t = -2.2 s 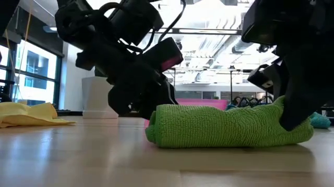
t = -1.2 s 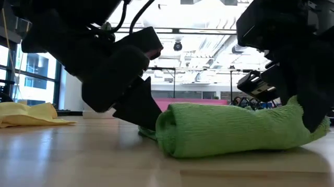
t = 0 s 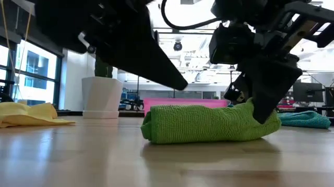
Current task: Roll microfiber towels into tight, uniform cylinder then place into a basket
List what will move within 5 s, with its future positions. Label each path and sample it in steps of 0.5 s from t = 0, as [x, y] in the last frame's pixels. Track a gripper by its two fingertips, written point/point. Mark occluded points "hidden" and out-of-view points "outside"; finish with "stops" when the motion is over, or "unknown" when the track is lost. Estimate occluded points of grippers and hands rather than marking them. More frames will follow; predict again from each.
green microfiber towel: [210, 123] [216, 123] [222, 124] [221, 127] [216, 131] [215, 131] [217, 131] [218, 131] [218, 131] [215, 133] [215, 131]
robot's left gripper: [188, 77]/[189, 77] [185, 91]/[185, 89] [183, 128]/[184, 137] [172, 146]/[174, 146] [185, 142]/[195, 130] [179, 148]/[186, 140] [184, 143]/[188, 139] [183, 142]/[187, 137] [185, 141]/[189, 136] stops
robot's right gripper: [255, 123]/[255, 123] [256, 123]/[256, 123] [255, 122]/[254, 122] [268, 125]/[266, 126] [264, 125]/[262, 126] [288, 108]/[258, 111] [299, 107]/[266, 97] [278, 103]/[253, 91] [299, 113]/[266, 103] [282, 124]/[251, 112] [263, 139]/[240, 125]

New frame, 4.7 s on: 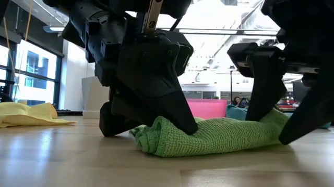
green microfiber towel: [213, 135] [217, 129] [221, 124] [227, 122] [235, 126] [239, 129] [247, 130] [248, 128] [234, 127] [225, 123] [179, 123]
robot's left gripper: [186, 140]/[190, 135] [186, 139]/[190, 135] [203, 95]/[206, 88] [211, 35]/[212, 14] [206, 41]/[205, 34] [205, 102]/[207, 102] [207, 127]/[210, 128] [199, 160]/[206, 155] [200, 149]/[209, 143] [195, 147]/[202, 144] [152, 151]/[160, 148]
robot's right gripper: [278, 140]/[248, 126] [257, 143]/[235, 129] [259, 146]/[252, 142] [307, 154]/[305, 154] [272, 140]/[271, 141] [280, 139]/[280, 139] [287, 138]/[283, 141] [304, 99]/[279, 109] outside outside outside/[295, 113]

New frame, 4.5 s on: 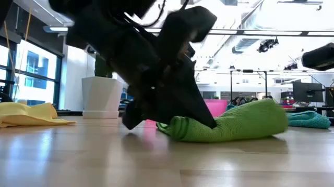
green microfiber towel: [225, 123] [179, 123] [144, 123] [153, 124] [154, 126] [159, 125] [167, 121] [183, 118] [185, 121] stops
robot's left gripper: [195, 147]/[202, 144] [152, 151]/[160, 148] [120, 139]/[124, 138] [132, 137]/[136, 136] [137, 135]/[141, 134] [144, 132]/[148, 131] [169, 88]/[173, 82] [183, 70]/[184, 70] [175, 99]/[175, 102] [178, 116]/[178, 119] [173, 135]/[174, 137]
robot's right gripper: outside outside/[295, 113] [211, 86]/[189, 79] [192, 120]/[175, 107] [195, 132]/[179, 120] [199, 135]/[197, 134] [219, 135]/[218, 135] [224, 131]/[224, 132] [225, 131]/[225, 132] [227, 131]/[227, 131] [244, 123]/[232, 134]

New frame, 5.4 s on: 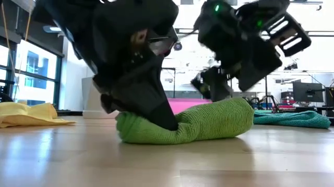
green microfiber towel: [186, 123] [182, 124] [178, 126] [171, 129] [171, 128] [181, 121] [180, 117] [186, 123] [188, 119] stops
robot's left gripper: [160, 144]/[163, 143] [156, 146]/[160, 145] [160, 144]/[163, 143] [166, 141]/[171, 139] [172, 113]/[176, 110] [167, 78]/[169, 71] [173, 73]/[174, 73] [153, 110]/[154, 111] [150, 129]/[151, 130] [148, 132]/[149, 133] [148, 133]/[150, 133]
robot's right gripper: [238, 89]/[214, 101] [245, 83]/[218, 82] [228, 115]/[205, 106] [221, 143]/[202, 132] [222, 150]/[214, 146] [233, 141]/[231, 141] [218, 127]/[218, 129] [223, 124]/[223, 126] [229, 115]/[220, 128] [240, 75]/[214, 90] [247, 91]/[218, 88]

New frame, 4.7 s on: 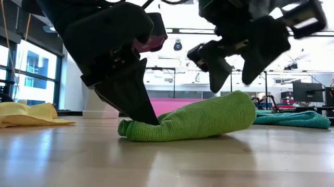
green microfiber towel: [190, 119] [190, 120] [185, 127] [183, 125] [184, 122] [186, 119] [189, 118] [192, 121] stops
robot's left gripper: [148, 133]/[149, 133] [149, 132]/[151, 132] [149, 132]/[151, 133] [156, 113]/[158, 112] [147, 80]/[146, 76] [159, 74]/[158, 74] [172, 95]/[173, 97] [168, 124]/[169, 125] [161, 135]/[163, 135] [161, 135]/[163, 135] [165, 134]/[167, 134]
robot's right gripper: [243, 84]/[215, 90] [227, 90]/[209, 86] [224, 133]/[209, 123] [224, 143]/[214, 137] [225, 144]/[224, 144] [219, 127]/[219, 127] [214, 124]/[214, 125] [217, 122]/[213, 129] [244, 81]/[225, 94] outside [256, 84]/[246, 88]

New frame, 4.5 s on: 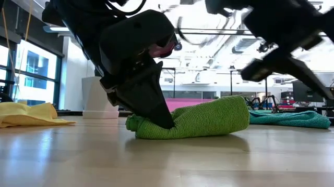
green microfiber towel: [190, 121] [190, 121] [189, 122] [188, 123] [184, 125] [186, 123] [196, 117] [198, 115] [197, 115] [198, 121] [199, 122]
robot's left gripper: [161, 135]/[163, 135] [165, 134]/[167, 134] [166, 133]/[169, 133] [168, 132]/[170, 132] [171, 129]/[174, 128] [172, 108]/[175, 106] [182, 75]/[183, 73] [202, 71]/[204, 71] [205, 80]/[211, 78] [197, 116]/[204, 118] [192, 126]/[200, 127]
robot's right gripper: outside [256, 84]/[246, 88] [248, 102]/[229, 104] [235, 112]/[218, 109] [227, 138]/[214, 131] [227, 141]/[224, 140] [246, 139]/[245, 140] [239, 133]/[239, 134] [239, 133]/[239, 134] [238, 132]/[238, 133] [235, 102]/[229, 110]

